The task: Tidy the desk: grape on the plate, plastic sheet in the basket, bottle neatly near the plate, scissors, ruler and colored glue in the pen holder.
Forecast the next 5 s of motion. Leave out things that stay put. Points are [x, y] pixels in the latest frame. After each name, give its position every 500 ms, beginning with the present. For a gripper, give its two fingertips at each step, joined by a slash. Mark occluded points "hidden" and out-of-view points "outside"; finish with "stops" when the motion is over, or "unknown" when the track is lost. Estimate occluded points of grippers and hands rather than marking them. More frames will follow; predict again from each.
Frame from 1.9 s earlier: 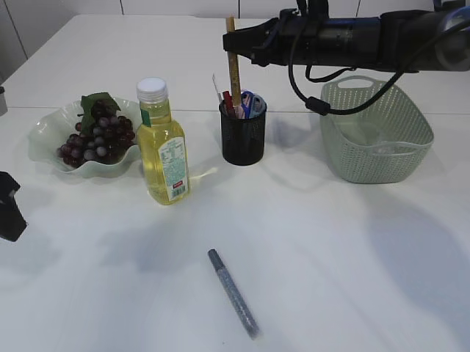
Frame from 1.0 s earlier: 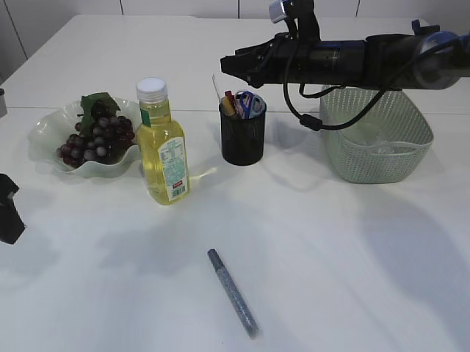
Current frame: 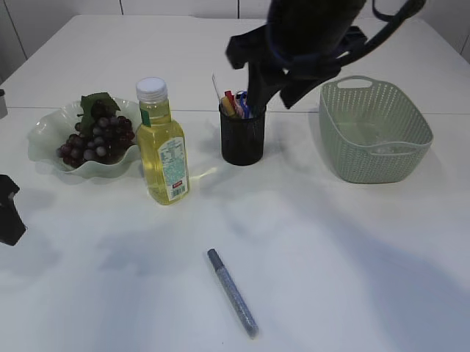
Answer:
silver glitter glue pen: [233, 293] [233, 293] [233, 293] [233, 293] [233, 293] [232, 293] [230, 293] [229, 292] [230, 203] [231, 102] [232, 41]
robot's left gripper: outside/[16, 237] [7, 226]/[35, 226] [17, 212]/[45, 211] [19, 210]/[47, 209] [19, 210]/[47, 209] [19, 210]/[47, 209] [20, 209]/[47, 208] [20, 208]/[47, 207] [20, 208]/[48, 207] [21, 211]/[48, 210] [22, 218]/[49, 216]
robot's right gripper: [254, 108]/[283, 101] [202, 207]/[235, 194] [214, 270]/[243, 255] [211, 285]/[239, 271] [206, 282]/[233, 268] [209, 277]/[227, 268] [214, 277]/[225, 271] [213, 276]/[222, 272] [203, 207]/[212, 206] [221, 78]/[228, 80] [225, 13]/[231, 11]

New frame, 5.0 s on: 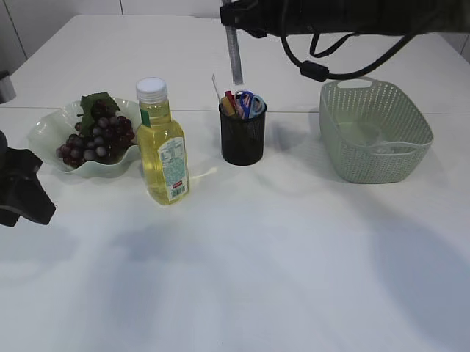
silver glitter glue pen: [232, 37] [234, 75] [234, 90] [235, 109] [236, 128] stops
robot's left gripper: [22, 218]/[49, 216] [23, 222]/[51, 219] [26, 222]/[53, 218] [26, 222]/[54, 219] [23, 223]/[51, 220] [24, 222]/[52, 219] [14, 215]/[41, 214] outside outside stops
robot's right gripper: [225, 15]/[231, 13] [226, 51]/[231, 48] [225, 65]/[231, 62] [225, 66]/[240, 59] [249, 46]/[268, 45] [370, 76]/[397, 70] [426, 156]/[455, 148] outside outside stops

